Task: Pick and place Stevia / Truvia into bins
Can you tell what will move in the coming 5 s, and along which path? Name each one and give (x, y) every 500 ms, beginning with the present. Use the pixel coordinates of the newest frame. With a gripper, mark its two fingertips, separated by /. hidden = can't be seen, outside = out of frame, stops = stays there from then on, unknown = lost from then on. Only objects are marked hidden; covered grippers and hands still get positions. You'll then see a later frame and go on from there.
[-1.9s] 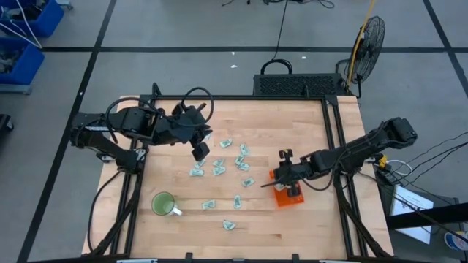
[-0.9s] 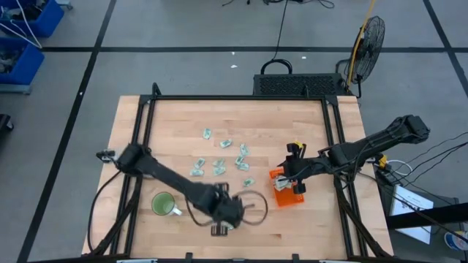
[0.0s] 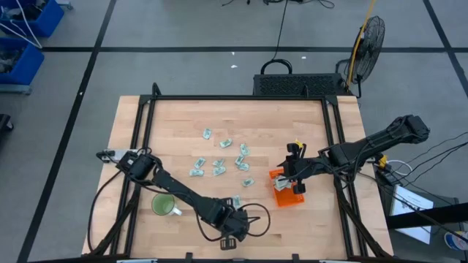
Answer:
robot's left gripper: (233, 225)/(233, 229) (229, 223)/(229, 227) (224, 221)/(225, 224) (228, 219)/(228, 221) (245, 207)/(245, 208) (283, 183)/(283, 184) (283, 183)/(283, 186) (271, 181)/(270, 190) (240, 155)/(241, 162) (229, 130)/(231, 137) (230, 138)/(232, 145)
robot's right gripper: (278, 173)/(277, 167) (278, 173)/(277, 167) (278, 173)/(277, 167) (277, 173)/(276, 167) (279, 180)/(278, 174) (293, 165)/(293, 159) (293, 165)/(292, 159) (291, 166)/(290, 160) (280, 181)/(278, 175) (254, 186)/(252, 180) (247, 184)/(245, 176)

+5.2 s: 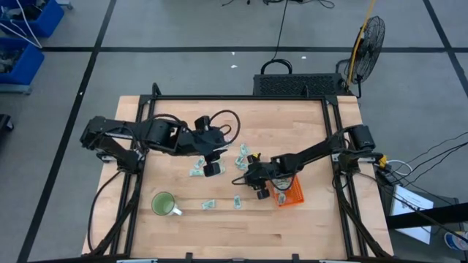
green sweetener packet: (208, 205) (208, 205) (208, 205) (208, 205) hidden hidden hidden hidden hidden hidden (238, 168)
robot's left gripper: (225, 143)/(227, 150) (226, 150)/(227, 158) (227, 151)/(228, 158) (227, 151)/(228, 158) (227, 155)/(227, 162) (212, 198)/(213, 205) (213, 199)/(215, 205) (214, 197)/(216, 202) (212, 198)/(214, 203) (212, 200)/(212, 201) (235, 179)/(235, 179)
robot's right gripper: (247, 183)/(246, 176) (249, 183)/(248, 183) (281, 179)/(281, 178) (290, 190)/(290, 187) (283, 190)/(282, 184) (273, 186)/(271, 180) (270, 186)/(268, 181) (270, 186)/(268, 181) (270, 186)/(268, 181) (270, 186)/(268, 181) (263, 182)/(262, 176)

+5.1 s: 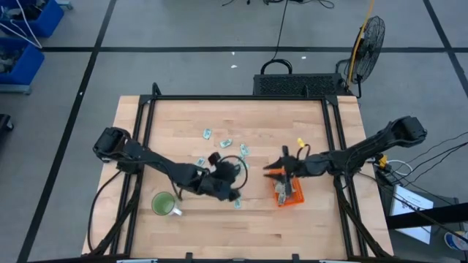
green sweetener packet: (238, 168) (259, 159) (271, 154) hidden hidden hidden (290, 191) stops
robot's left gripper: (241, 169)/(241, 169) (260, 153)/(260, 153) (271, 153)/(271, 154) (271, 155)/(271, 156) (269, 156)/(271, 160) (252, 147)/(257, 154) (249, 147)/(254, 154) (246, 157)/(250, 165) (243, 191)/(244, 198) (236, 192)/(237, 199) (235, 194)/(236, 199)
robot's right gripper: (263, 174)/(263, 169) (267, 160)/(267, 156) (267, 155)/(268, 151) (267, 157)/(267, 157) (267, 157)/(267, 157) (285, 180)/(285, 180) (292, 192)/(291, 190) (289, 197)/(286, 193) (284, 191)/(282, 187) stops

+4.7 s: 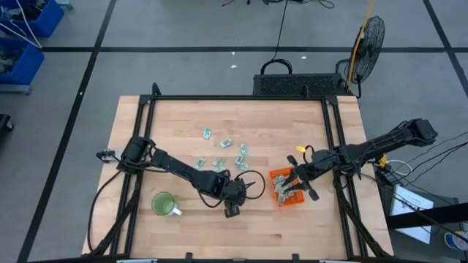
green sweetener packet: hidden hidden hidden (263, 158) (265, 155) (267, 153) (268, 155) hidden hidden (284, 199) (284, 199)
robot's left gripper: (235, 192)/(237, 199) (236, 195)/(236, 196) (248, 175)/(249, 175) (263, 156)/(263, 156) (266, 152)/(266, 152) (266, 152)/(266, 152) (268, 155)/(269, 157) (262, 151)/(265, 156) (258, 148)/(261, 153) (257, 147)/(261, 152) (249, 147)/(252, 152)
robot's right gripper: (284, 191)/(282, 187) (284, 191)/(282, 187) (277, 173)/(276, 169) (274, 164)/(275, 160) (273, 158)/(274, 155) (267, 155)/(269, 152) (266, 157)/(266, 157) (270, 169)/(270, 168) (289, 196)/(289, 195) (286, 196)/(285, 194) (270, 180)/(269, 177)

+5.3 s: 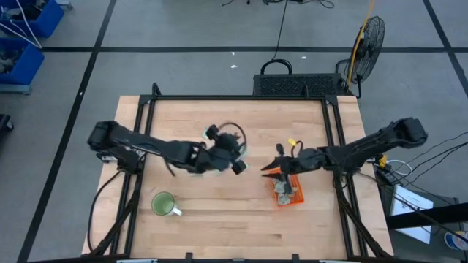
green sweetener packet: (243, 167) (243, 167) (242, 167) (242, 167) hidden hidden hidden (284, 190) (284, 190) (284, 190) hidden
robot's left gripper: (241, 136)/(245, 141) (235, 130)/(239, 136) (233, 134)/(237, 140) stops
robot's right gripper: (262, 175)/(261, 171) (240, 168)/(240, 161) (241, 169)/(242, 164) (242, 170)/(242, 169) (278, 193)/(278, 193) (288, 201)/(287, 198) (274, 193)/(273, 187) (258, 163)/(258, 157) (244, 155)/(244, 149) (244, 155)/(245, 150) (246, 154)/(246, 154)

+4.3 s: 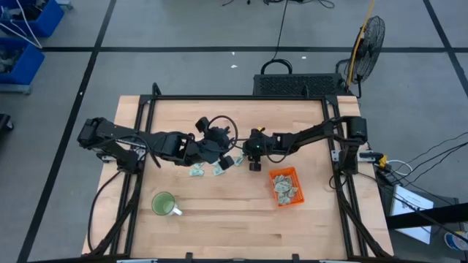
green sweetener packet: (244, 150) hidden hidden hidden hidden hidden (288, 195) stops
green sweetener packet: (239, 160) (239, 160) (239, 160) (239, 160) (239, 160) (239, 160) (239, 160) (239, 160) (239, 160) (248, 170) (256, 180)
robot's right gripper: (244, 155)/(244, 150) (245, 153)/(245, 153) (263, 174)/(263, 173) (286, 197)/(286, 197) (289, 203)/(288, 200) (270, 187)/(269, 183) (249, 181)/(248, 174) (241, 164)/(241, 157) (238, 164)/(238, 156) (237, 162)/(237, 160) (251, 180)/(251, 178)

